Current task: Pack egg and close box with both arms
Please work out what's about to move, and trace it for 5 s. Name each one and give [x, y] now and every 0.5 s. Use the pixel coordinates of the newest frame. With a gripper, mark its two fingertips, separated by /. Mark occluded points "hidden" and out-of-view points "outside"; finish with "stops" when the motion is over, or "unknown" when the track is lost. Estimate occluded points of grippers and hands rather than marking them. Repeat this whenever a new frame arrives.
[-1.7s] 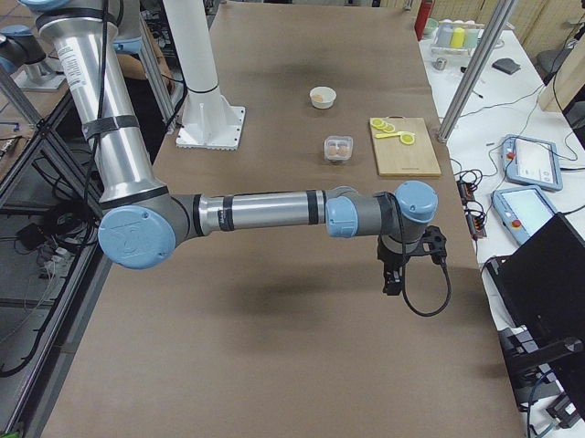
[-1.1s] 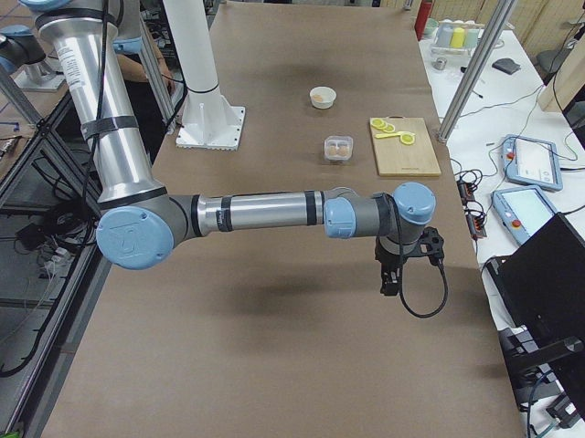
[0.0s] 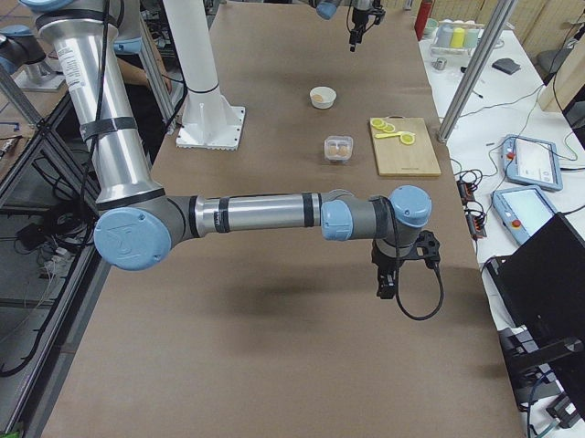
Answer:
robot's left gripper: [356, 43]/[350, 51] [343, 62]/[335, 69] [327, 77]/[321, 84] [322, 86]/[316, 93] [321, 89]/[316, 96] [323, 92]/[318, 99] [321, 94]/[316, 100] [318, 96]/[313, 102] stops
robot's right gripper: [376, 264]/[381, 295] [373, 267]/[377, 298] [369, 270]/[373, 301] [367, 272]/[371, 303] stops

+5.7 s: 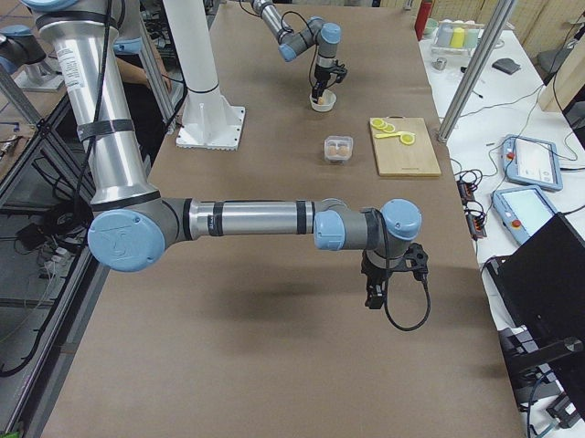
brown egg: [321, 100] [327, 98] [333, 96] [340, 95] [353, 100] [356, 108] [356, 117] [357, 119] [358, 122] [358, 126] [354, 134]
robot's left gripper: [317, 99]/[313, 104] [317, 100]/[314, 104] [325, 96]/[321, 100] [336, 95]/[333, 98] [349, 102]/[348, 104] [352, 113]/[352, 114] [351, 121]/[351, 122] [352, 124]/[353, 126] [355, 125]/[356, 127] [354, 129]/[355, 131] [351, 133]/[351, 136]

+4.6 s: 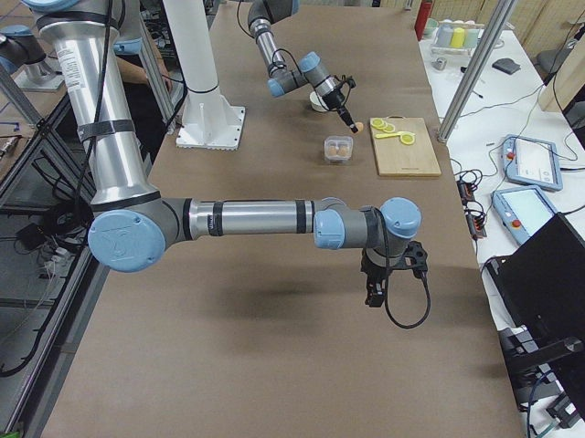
brown egg: [358, 127] [353, 135] [350, 141] [348, 143] [346, 144] [345, 145] hidden hidden hidden hidden hidden
robot's left gripper: [354, 130]/[355, 132] [350, 133]/[351, 136] [348, 131]/[349, 136] [348, 130]/[349, 135] [353, 120]/[352, 124] [365, 92]/[364, 95] [372, 58]/[369, 63] [372, 43]/[368, 48] [371, 37]/[366, 43] stops
robot's right gripper: [365, 273]/[369, 303] [365, 273]/[369, 303] [365, 273]/[369, 303] [365, 273]/[370, 303] [366, 269]/[371, 299] [368, 241]/[377, 269] [357, 200]/[369, 223] [346, 166]/[358, 182] [341, 151]/[352, 161] [338, 156]/[345, 161] [339, 147]/[344, 152]

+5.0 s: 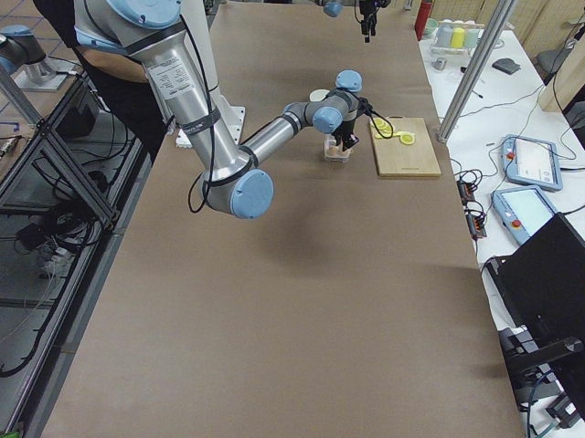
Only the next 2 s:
robot's left gripper: [371, 36]/[365, 42] [371, 36]/[365, 42] [370, 30]/[365, 36] [369, 12]/[365, 19] [366, 2]/[363, 9]
robot's right gripper: [339, 147]/[344, 152] [340, 142]/[353, 155] [351, 185]/[363, 205] [368, 204]/[375, 228] [379, 218]/[384, 245]

